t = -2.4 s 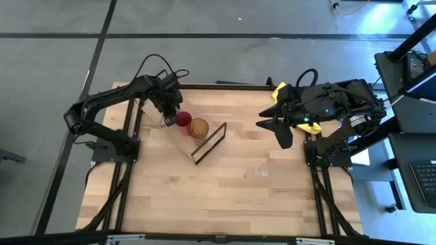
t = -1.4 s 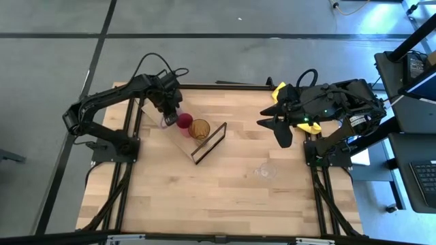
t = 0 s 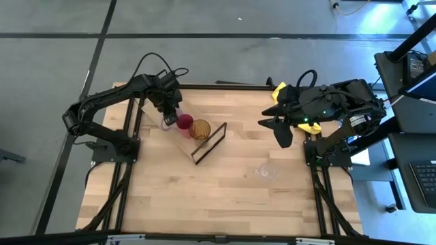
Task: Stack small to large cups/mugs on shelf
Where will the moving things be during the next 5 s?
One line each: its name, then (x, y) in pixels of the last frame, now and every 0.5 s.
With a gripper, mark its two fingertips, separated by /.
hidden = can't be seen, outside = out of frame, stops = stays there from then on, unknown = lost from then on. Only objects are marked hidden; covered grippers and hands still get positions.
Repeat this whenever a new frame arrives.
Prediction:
robot's left gripper: (174, 114)/(175, 117) (174, 112)/(175, 114) (174, 115)/(175, 117) (173, 116)/(174, 118) (176, 117)/(177, 119) (175, 117)/(177, 120) (175, 105)/(177, 108) (162, 100)/(164, 102) (165, 103)/(167, 105) (163, 100)/(165, 103) (174, 89)/(175, 91)

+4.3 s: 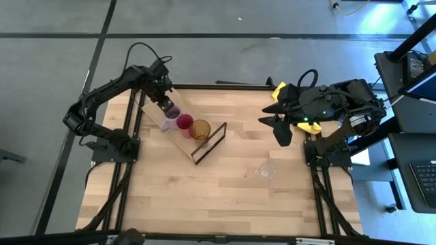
robot's left gripper: (167, 104)/(169, 106) (161, 92)/(163, 94) (177, 101)/(179, 104) (176, 125)/(177, 129) (175, 129)/(176, 133) stops
robot's right gripper: (259, 120)/(262, 112) (259, 121)/(263, 112) (265, 126)/(269, 118) (265, 160)/(270, 153) (260, 180)/(266, 176) (264, 183)/(271, 178) (262, 185)/(266, 179) (265, 183)/(266, 181) (259, 183)/(261, 181) (264, 176)/(269, 169) (259, 176)/(265, 169)

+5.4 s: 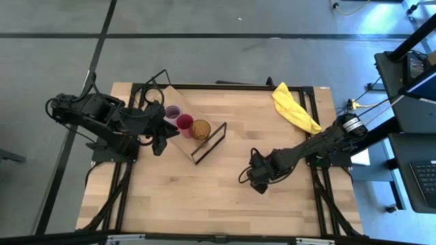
robot's right gripper: (261, 177)/(266, 169) (265, 177)/(265, 176) (265, 183)/(265, 182) (273, 186)/(272, 186) (261, 193)/(260, 192) (264, 194)/(263, 193) (267, 190)/(265, 190) (263, 191)/(257, 188) (250, 183)/(248, 175) (258, 177)/(258, 170) (253, 179)/(253, 172)

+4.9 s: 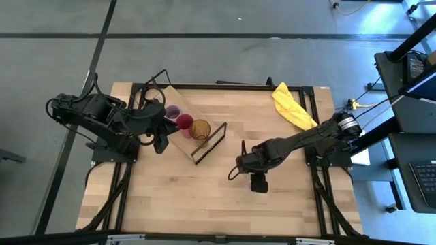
clear mug: (258, 183) (258, 183) (256, 186) (254, 187) (250, 190) (245, 193) (244, 194) (243, 194) (238, 197) (225, 205) (225, 206)
robot's right gripper: (254, 180)/(254, 173) (253, 183)/(252, 176) (249, 184)/(249, 177) (248, 183)/(247, 181) (239, 186)/(238, 185) (223, 181)/(223, 178) (250, 172)/(250, 171) (250, 183)/(250, 183) (244, 191)/(244, 191) (226, 176)/(226, 176) (237, 189)/(237, 189)

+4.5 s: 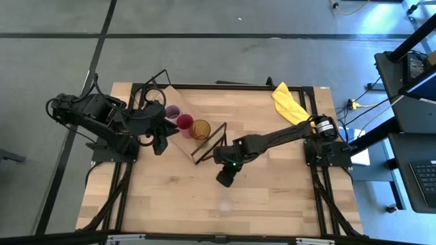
clear mug: (225, 205) (225, 206) (225, 206) (219, 207) (202, 205) (187, 199) stops
robot's left gripper: (178, 127)/(179, 131) (177, 130)/(178, 134) (177, 129)/(179, 133) (178, 129)/(180, 132) (178, 127)/(180, 131) (178, 128)/(180, 132) (185, 166)/(185, 170) (177, 172)/(177, 175) (176, 173)/(177, 176) (179, 186)/(180, 191) (181, 189)/(183, 194)
robot's right gripper: (226, 176)/(226, 176) (237, 189)/(237, 189) (239, 204)/(239, 203) (232, 211)/(232, 210) (210, 209)/(210, 208) (200, 193)/(200, 192) (207, 176)/(207, 176) (236, 157)/(236, 157) (246, 158)/(247, 155) (248, 155)/(252, 148) (248, 155)/(253, 148)

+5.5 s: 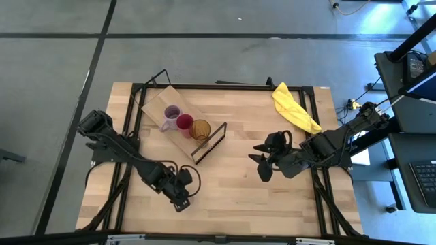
clear mug: (187, 199) (187, 198) (177, 186) (162, 162) (157, 144) (157, 129) (159, 122) (147, 110) (150, 109) (153, 108) (154, 107)
robot's left gripper: (184, 191)/(186, 195) (183, 190)/(184, 192) (179, 184)/(179, 184) (144, 148)/(144, 148) (145, 124)/(145, 124) (151, 123)/(151, 123) (158, 118)/(158, 118) (134, 107)/(134, 107) (139, 109)/(139, 109) (143, 101)/(143, 101) (146, 95)/(146, 95)
robot's right gripper: (249, 156)/(253, 148) (250, 156)/(255, 149) (252, 155)/(256, 149) (252, 154)/(256, 148) (252, 151)/(257, 145) (252, 146)/(257, 142) (250, 140)/(255, 136) (250, 137)/(255, 133) (247, 136)/(253, 132) (245, 136)/(250, 133) (241, 139)/(246, 135)

